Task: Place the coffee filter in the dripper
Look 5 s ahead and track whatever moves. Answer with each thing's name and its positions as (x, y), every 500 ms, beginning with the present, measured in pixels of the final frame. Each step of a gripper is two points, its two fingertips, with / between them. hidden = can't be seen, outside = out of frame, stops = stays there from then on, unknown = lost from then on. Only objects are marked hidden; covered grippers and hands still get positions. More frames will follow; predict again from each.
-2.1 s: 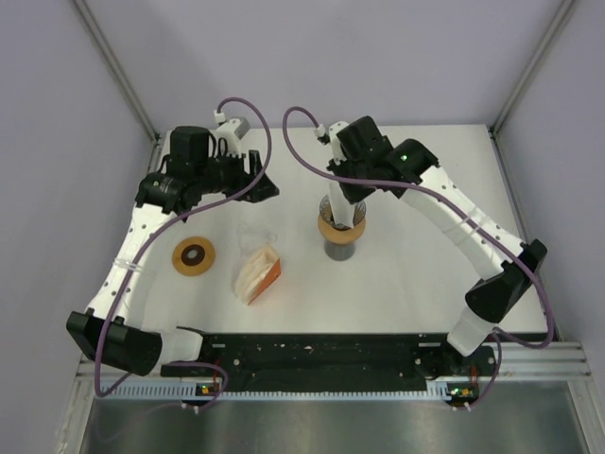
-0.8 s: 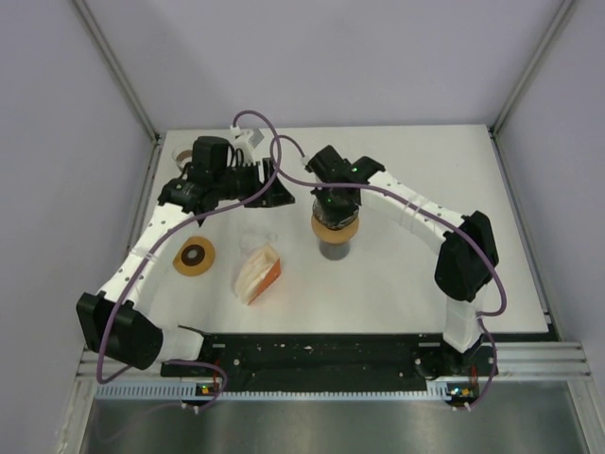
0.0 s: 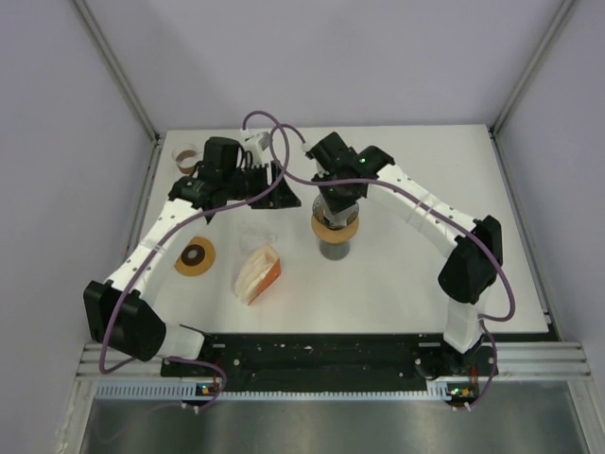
robot's left gripper: (286, 203)/(300, 202) (289, 200)/(303, 199) (295, 193)/(312, 192) (302, 196)/(319, 194) (299, 204)/(316, 204) (298, 201)/(317, 202) (296, 192)/(316, 196) (233, 181)/(255, 186) (200, 204)/(222, 206) (192, 223)/(215, 223) (189, 225)/(211, 225)
robot's right gripper: (332, 212)/(335, 210) (330, 208)/(337, 204) (336, 197)/(359, 186) (346, 202)/(370, 194) (346, 211)/(370, 204) (342, 209)/(365, 202) (339, 197)/(362, 188) (352, 187)/(378, 177) (358, 203)/(384, 191) (324, 228)/(339, 210) (297, 241)/(298, 240)

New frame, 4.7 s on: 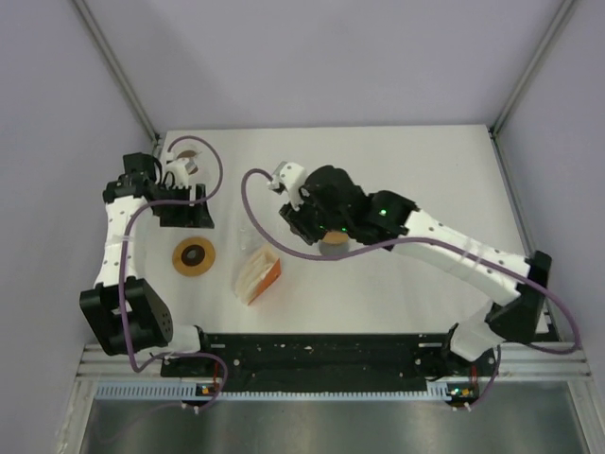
orange pack of paper filters: (258, 274) (258, 274) (260, 276) (269, 281) (270, 282) (270, 282) (270, 283) (270, 283) (271, 282) stops
robot's left gripper: (190, 225)/(213, 225) (189, 226)/(211, 226) (189, 226)/(211, 225) (190, 226)/(212, 225) (191, 226)/(212, 224) (193, 226)/(213, 225) (194, 226)/(214, 224) (195, 227)/(214, 225) (195, 227)/(215, 225) (195, 227)/(215, 225) (202, 227)/(221, 225)
robot's right gripper: (292, 229)/(299, 219) (302, 245)/(302, 244) (308, 248)/(308, 247) (309, 243)/(309, 242) (299, 243)/(300, 243) (305, 248)/(305, 247) (317, 251)/(317, 250) (321, 262)/(321, 262) (316, 254)/(316, 254) (325, 250)/(325, 250) (329, 247)/(329, 247)

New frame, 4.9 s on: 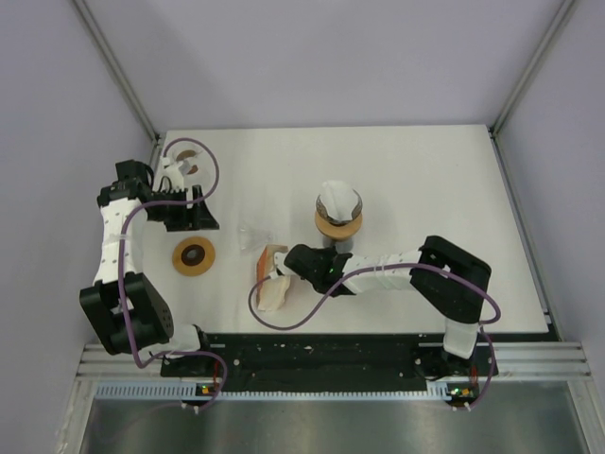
white paper coffee filter: (338, 201) (339, 200) (339, 200) (340, 199) (342, 196) (342, 196) (344, 192) (347, 187) (344, 174) (333, 160) (327, 156)
dripper with wooden collar on grey base: (338, 222) (339, 221) (339, 221) (340, 220) (342, 218) (342, 218) (344, 214) (347, 207) (344, 194) (333, 180) (327, 176)
orange pack of paper filters: (272, 278) (273, 277) (273, 277) (275, 273) (278, 269) (275, 265) (271, 273) (267, 276) (265, 274) stops
robot's left gripper: (200, 228)/(218, 226) (237, 228)/(257, 238) (252, 236)/(269, 246) (254, 243)/(266, 249) (250, 245)/(260, 251) (250, 243)/(256, 247) (246, 252)/(247, 252) (242, 253)/(242, 253) stops
robot's right gripper: (329, 248)/(329, 247) (329, 246)/(330, 246) (329, 246)/(329, 245) (330, 245)/(330, 245) (334, 240)/(334, 240) (336, 240)/(336, 239) (338, 241)/(338, 240) (344, 234)/(345, 234) (352, 227)/(352, 226) (345, 209)/(345, 209) (340, 207)/(340, 207)

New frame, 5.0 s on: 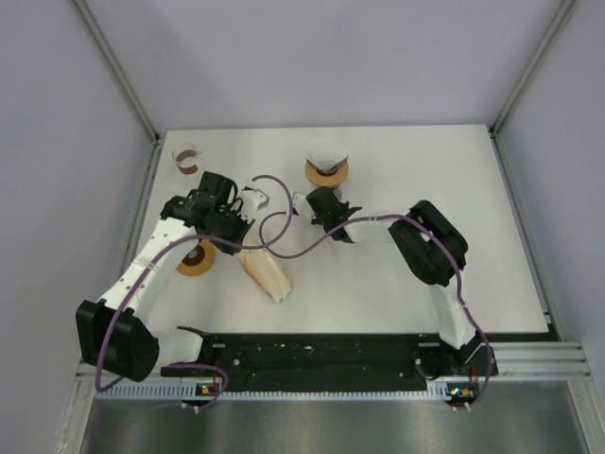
orange pack of paper filters: (265, 271) (268, 270) (287, 262) (294, 258) (297, 256) (308, 250) (363, 230) (406, 227) (406, 229) (403, 234) (403, 234)
robot's left gripper: (240, 250)/(240, 250) (242, 247)/(242, 247) (262, 237)/(262, 237) (270, 232)/(270, 232) (272, 233)/(272, 233) (267, 216)/(277, 226) (208, 172)/(233, 181) (165, 166)/(188, 157) (158, 165)/(177, 153) (165, 167)/(180, 156) (180, 165)/(180, 165)
robot's right gripper: (341, 208)/(341, 208) (356, 223)/(356, 223) (326, 230)/(342, 213) (287, 232)/(298, 223) (287, 224)/(294, 219) (298, 220)/(298, 219) (375, 200)/(376, 200) (426, 203)/(426, 204) (425, 208)/(426, 208) (416, 211)/(433, 213) (420, 206)/(439, 208)

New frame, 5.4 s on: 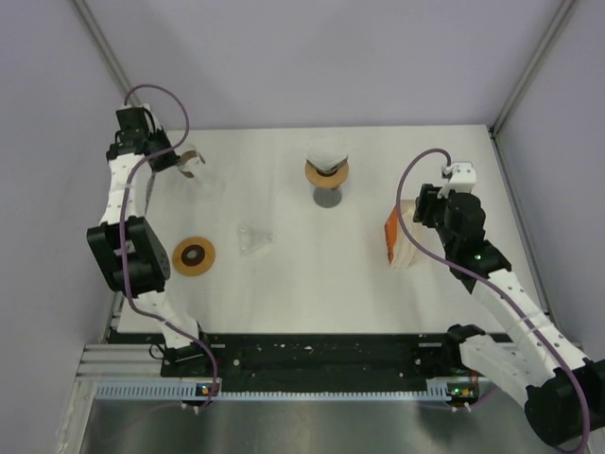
glass carafe with brown band: (199, 173) (251, 222) (286, 259) (290, 262) stops
wooden ring with dark centre: (193, 255) (193, 255) (193, 255) (193, 255) (193, 255) (193, 255) (193, 255) (192, 255) (191, 236) (203, 203) (215, 206)
robot's left gripper: (178, 161)/(178, 161) (260, 184)/(260, 184) (285, 239)/(285, 239) (290, 242)/(290, 242) (283, 229)/(291, 241) (192, 211)/(217, 221) (175, 250)/(190, 253) (182, 254)/(190, 256) (184, 247)/(184, 247) (199, 199)/(199, 199) (210, 204)/(210, 204)
robot's right gripper: (419, 198)/(440, 198) (414, 197)/(434, 197) (416, 198)/(437, 198) (415, 199)/(436, 199) (414, 200)/(435, 200) (408, 205)/(430, 203) (404, 207)/(425, 204) (403, 208)/(425, 205) (396, 206)/(422, 201) (283, 200)/(304, 185) (215, 201)/(227, 195)

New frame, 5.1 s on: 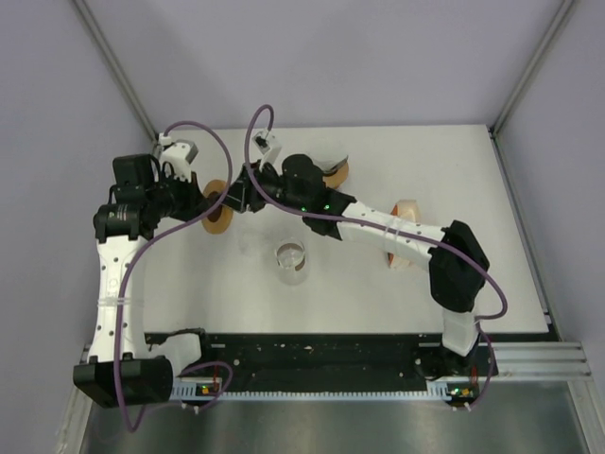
wooden ring with dark centre: (216, 206) (244, 205) (267, 189) (265, 190) (272, 198) (268, 201) (268, 204) (268, 205) (270, 206) (289, 230) (288, 244)
robot's left gripper: (209, 204)/(209, 204) (200, 190)/(220, 194) (221, 173)/(241, 170) (244, 181)/(245, 181) (251, 186)/(252, 185) (250, 189)/(251, 188) (250, 191)/(251, 191) (250, 192)/(251, 191) (250, 192)/(251, 191) (221, 188)/(238, 185) (220, 189)/(237, 186)
robot's right gripper: (215, 199)/(223, 196) (253, 202)/(254, 200) (267, 202)/(268, 200) (263, 206)/(263, 205) (266, 214)/(273, 196) (264, 235)/(280, 189) (263, 203)/(289, 175) (272, 198)/(291, 180) (279, 194)/(284, 190) (297, 221)/(305, 213) (296, 238)/(303, 230)

